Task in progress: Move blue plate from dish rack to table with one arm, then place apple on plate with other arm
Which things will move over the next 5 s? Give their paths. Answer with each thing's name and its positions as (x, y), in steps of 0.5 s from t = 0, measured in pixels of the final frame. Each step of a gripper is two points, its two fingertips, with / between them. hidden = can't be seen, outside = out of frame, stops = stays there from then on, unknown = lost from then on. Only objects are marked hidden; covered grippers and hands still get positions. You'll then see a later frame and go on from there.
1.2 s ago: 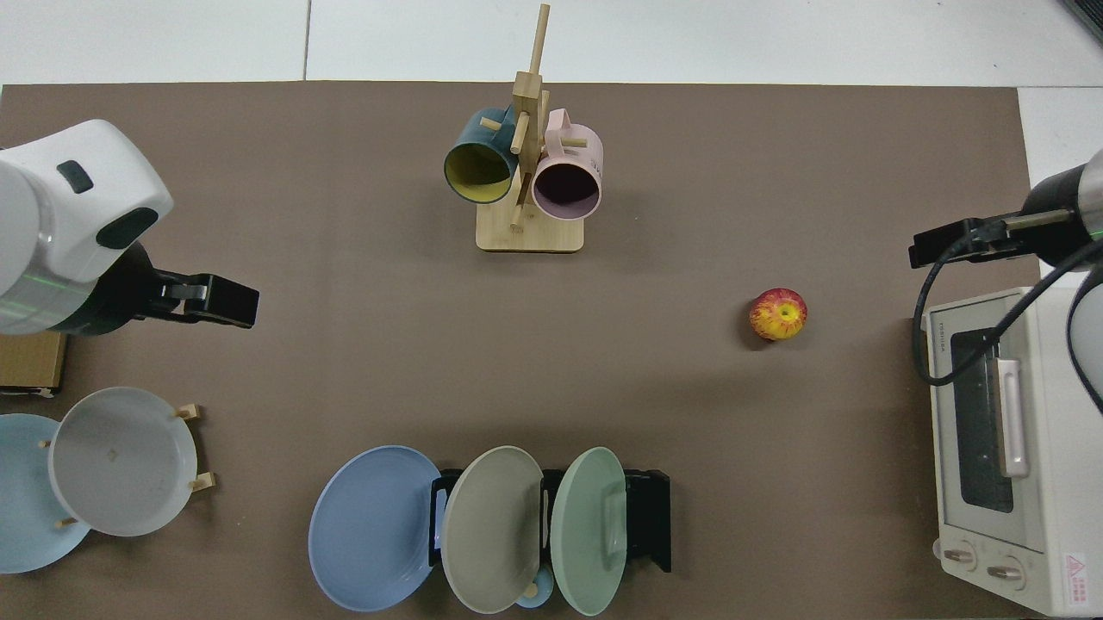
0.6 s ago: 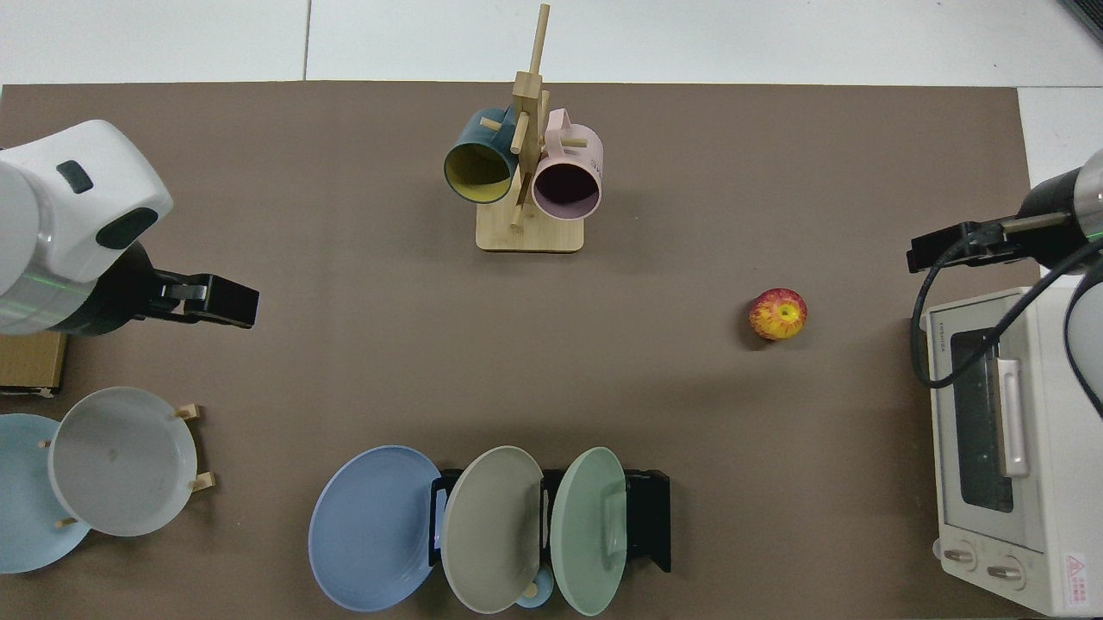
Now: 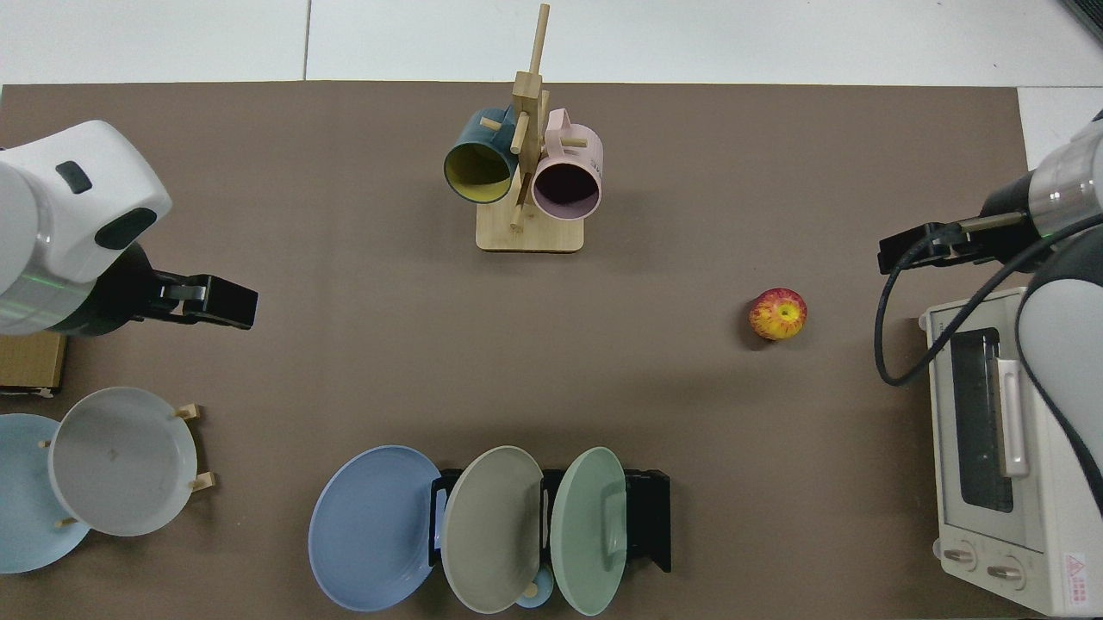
blue plate: (376, 527) (376, 527) (376, 527) (376, 527) (376, 527) (378, 527) (359, 522) (324, 494) (372, 402) (467, 347) (502, 343)
red-yellow apple: (777, 313) (777, 313) (777, 313) (777, 313) (778, 312) (794, 297) (821, 281) (829, 277) stops
robot's left gripper: (247, 320)/(145, 313) (248, 332)/(147, 326) (257, 393)/(158, 387) (313, 495)/(229, 487) (342, 512)/(269, 505) (339, 523)/(309, 519) (319, 522)/(312, 521) (248, 476)/(240, 474) (315, 387)/(309, 387) (410, 345)/(405, 345) (469, 354)/(464, 354)
robot's right gripper: (914, 235)/(831, 244) (820, 241)/(750, 249) (804, 275)/(742, 280) (799, 305)/(740, 309) (787, 311)/(740, 314) (808, 288)/(757, 292) (846, 273)/(789, 278) (843, 271)/(785, 276) (856, 272)/(796, 280) stops

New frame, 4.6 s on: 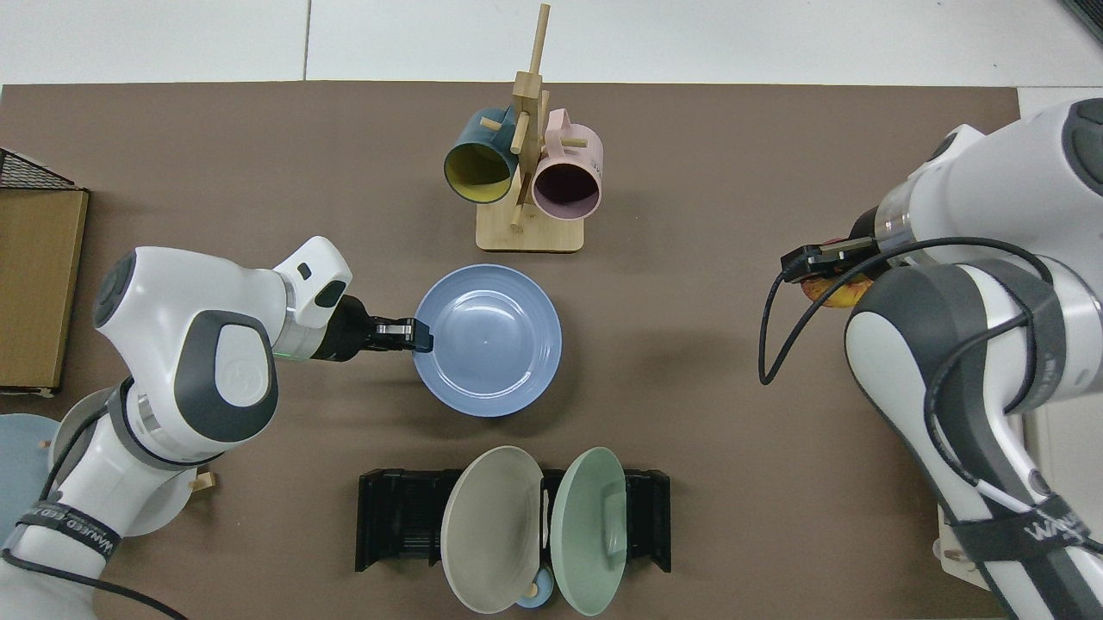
blue plate: (488, 339) (507, 344) (541, 360) stops
red-yellow apple: (836, 276) (836, 276) (827, 277) (740, 297) (655, 315) (573, 340) (541, 353) stops
robot's left gripper: (428, 342)/(423, 343) (480, 358)/(476, 358) (496, 354)/(471, 355) (417, 352)/(352, 346) (292, 350)/(198, 338) (272, 336)/(174, 323) (272, 337)/(174, 324) (266, 335)/(167, 324) (242, 330)/(143, 322) (213, 325)/(112, 322) (213, 325)/(113, 322)
robot's right gripper: (855, 269)/(795, 276) (851, 268)/(791, 276) (828, 275)/(768, 282) (765, 289)/(705, 293) (653, 315)/(598, 312) (571, 340)/(520, 335) (571, 348)/(522, 343) (595, 337)/(531, 327) (723, 253)/(653, 252) (885, 214)/(812, 224) (977, 243)/(895, 255)

